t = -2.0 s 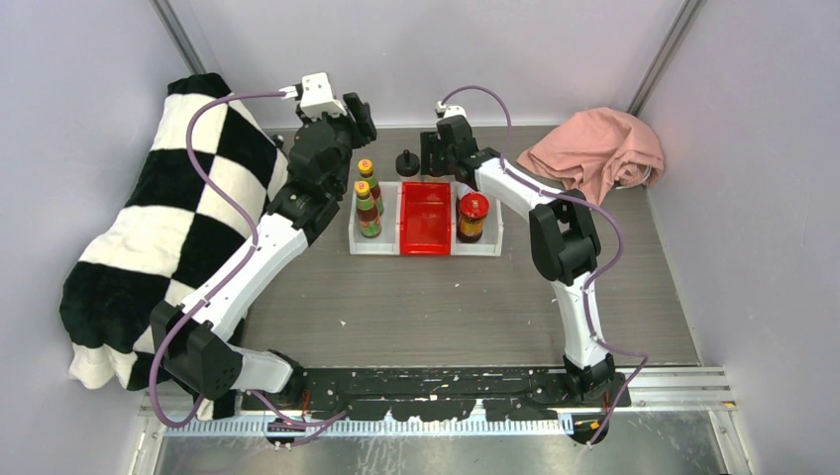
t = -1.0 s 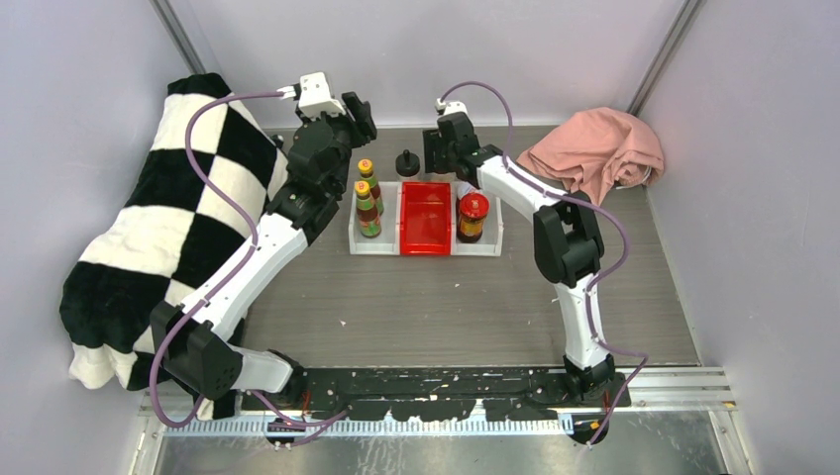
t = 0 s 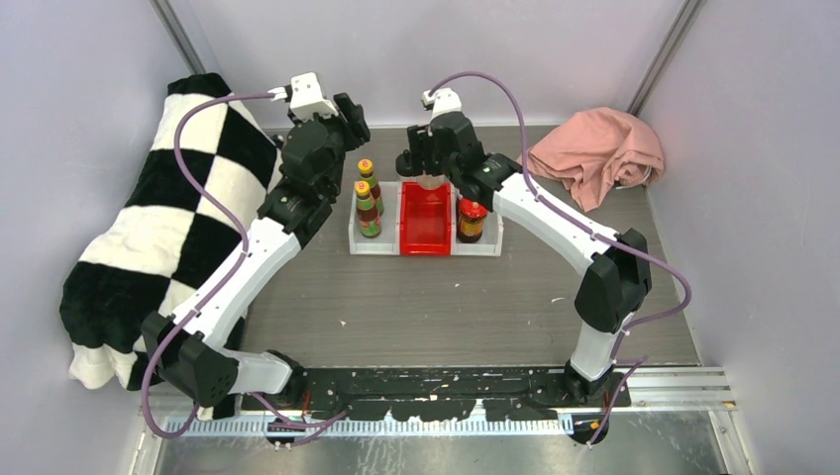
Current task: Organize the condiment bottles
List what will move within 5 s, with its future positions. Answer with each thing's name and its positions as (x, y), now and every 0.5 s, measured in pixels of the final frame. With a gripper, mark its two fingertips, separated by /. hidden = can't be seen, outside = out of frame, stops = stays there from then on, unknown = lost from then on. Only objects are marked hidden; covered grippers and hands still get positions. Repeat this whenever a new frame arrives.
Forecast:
black-capped shaker bottle with tan contents: (429, 172) (425, 201) stops
robot's right gripper: (413, 157)/(441, 150) (408, 187)/(434, 178) (405, 183)/(431, 176) (409, 182)/(434, 177) (409, 188)/(433, 182) (408, 192)/(431, 187) (407, 193)/(430, 188) (406, 193)/(432, 187) (401, 182)/(430, 173) (392, 160)/(423, 150) (397, 160)/(427, 151)

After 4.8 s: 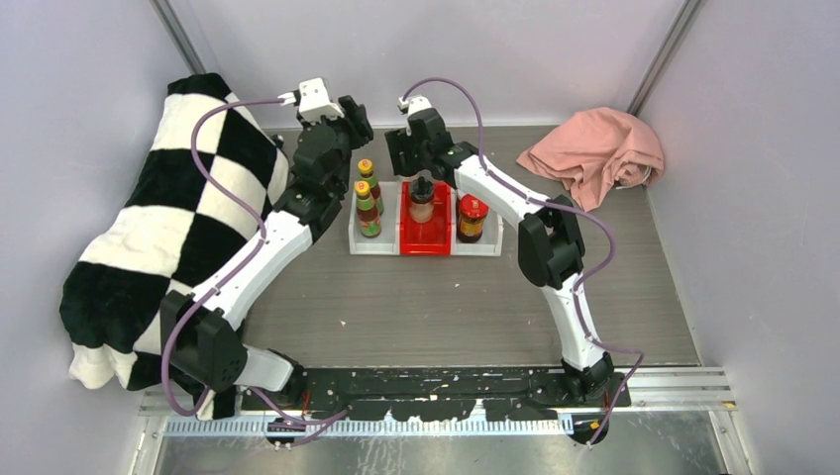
black-capped shaker bottle with pale contents: hidden (408, 167) (408, 167) (408, 167) (408, 167) (410, 165) (412, 158) (414, 160) (417, 178) (421, 196) (421, 208)
robot's left gripper: (338, 111)/(360, 105) (340, 111)/(362, 106) (338, 109)/(360, 103) (336, 109)/(357, 103) (336, 109)/(357, 103) (336, 109)/(357, 103) (331, 105)/(353, 99) (326, 105)/(348, 98) (321, 109)/(343, 102) (319, 116)/(340, 109) (320, 124)/(341, 117)
robot's right gripper: (396, 162)/(426, 152) (395, 160)/(425, 150) (393, 170)/(423, 159) (395, 168)/(416, 161) (395, 166)/(416, 159) (398, 165)/(419, 157) (398, 152)/(420, 143) (394, 135)/(418, 125) (393, 137)/(419, 126) (411, 164)/(440, 150) (422, 198)/(450, 186)

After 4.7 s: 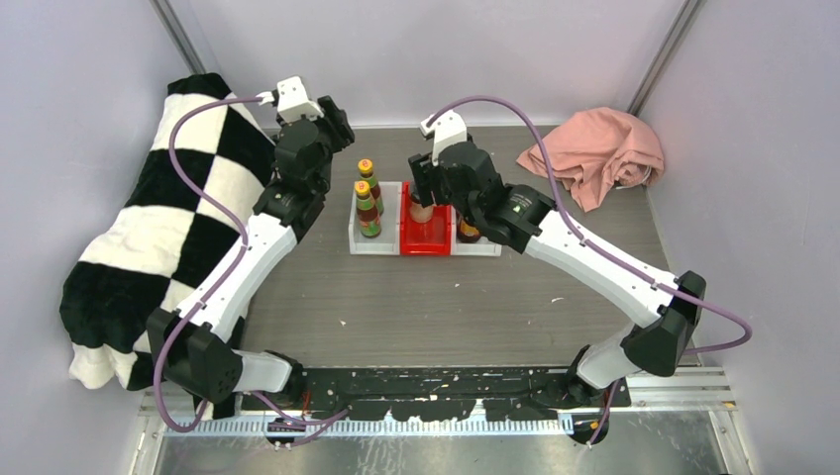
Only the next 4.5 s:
black-capped shaker bottle with pale contents: (423, 203) (421, 211) (418, 219) stops
robot's left gripper: (319, 118)/(341, 111) (320, 129)/(342, 122) (318, 136)/(340, 129) (319, 139)/(340, 132) (320, 139)/(341, 132) (325, 144)/(345, 137) (318, 146)/(348, 136) (315, 148)/(350, 136) (309, 147)/(345, 137) (300, 160)/(333, 152)
robot's right gripper: (421, 179)/(450, 166) (420, 206)/(447, 195) (406, 209)/(432, 199) (407, 208)/(432, 199) (412, 210)/(436, 203) (409, 214)/(432, 207) (408, 218)/(431, 211) (403, 219)/(434, 210) (408, 189)/(442, 178) (494, 145)/(535, 146)

